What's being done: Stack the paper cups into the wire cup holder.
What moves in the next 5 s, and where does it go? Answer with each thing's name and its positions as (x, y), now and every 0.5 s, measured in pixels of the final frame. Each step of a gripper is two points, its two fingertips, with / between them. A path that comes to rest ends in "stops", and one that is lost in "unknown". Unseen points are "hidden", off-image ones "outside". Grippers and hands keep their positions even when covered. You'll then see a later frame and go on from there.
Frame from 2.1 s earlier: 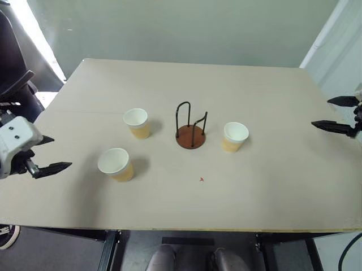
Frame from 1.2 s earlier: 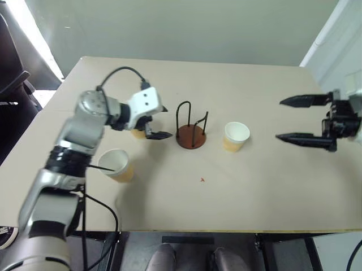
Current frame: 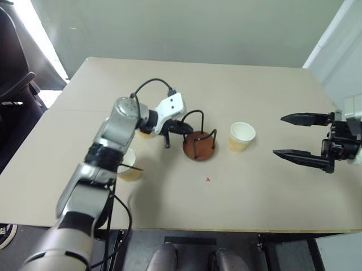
wire cup holder with wooden base: (200, 138) (206, 174) (206, 172) (201, 172) stops
yellow and white paper cup: (236, 137) (236, 137) (236, 137) (236, 137) (236, 137) (240, 130) (226, 133) (206, 145) (203, 156) (199, 167) (199, 169)
yellow and white paper cup: (124, 164) (126, 164) (124, 165) (119, 167) (118, 167) (118, 167) (116, 168) (114, 169) (114, 169) (114, 169) (116, 166)
yellow and white paper cup: (143, 123) (145, 123) (144, 123) (139, 124) (139, 124) (138, 124) (135, 124) stops
left gripper: (191, 128)/(193, 131) (200, 161)/(201, 165) (204, 158)/(200, 171) (191, 141)/(188, 167) (164, 129)/(167, 159) (153, 129)/(159, 161) (152, 134)/(157, 165) (154, 139)/(158, 169) (136, 148)/(138, 178) (118, 157)/(118, 186) (121, 162)/(122, 181)
right gripper: (280, 119)/(273, 151) (260, 128)/(257, 162) (256, 133)/(255, 165) (251, 127)/(249, 156) (235, 132)/(237, 154) (240, 130)/(237, 143) (233, 132)/(225, 144) (217, 143)/(208, 158) (231, 122)/(229, 146) (245, 100)/(251, 134) (248, 96)/(254, 132)

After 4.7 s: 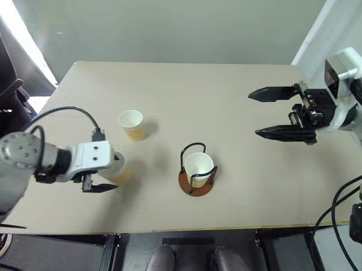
yellow and white paper cup: (114, 169) (118, 164) (163, 113) (197, 134) (202, 149) (203, 158) (204, 166) stops
yellow and white paper cup: (132, 125) (132, 125) (132, 125) (132, 125) (133, 125) (135, 124) (136, 124) (135, 122) (134, 120) (160, 131) (186, 142)
left gripper: (120, 159)/(118, 186) (122, 164)/(124, 177) (154, 117)/(167, 133) (188, 138)/(195, 151) (175, 136)/(178, 150) (151, 122)/(154, 140) (127, 108)/(129, 130) (132, 115)/(135, 128) (136, 122)/(140, 128) (159, 134)/(162, 141) (182, 146)/(184, 153)
right gripper: (248, 97)/(255, 132) (249, 96)/(254, 132) (260, 98)/(264, 135) (270, 118)/(273, 156) (270, 121)/(273, 158) (269, 117)/(271, 154) (267, 114)/(269, 150) (268, 115)/(269, 152) (269, 116)/(269, 153) (273, 117)/(273, 154) (278, 117)/(277, 155)

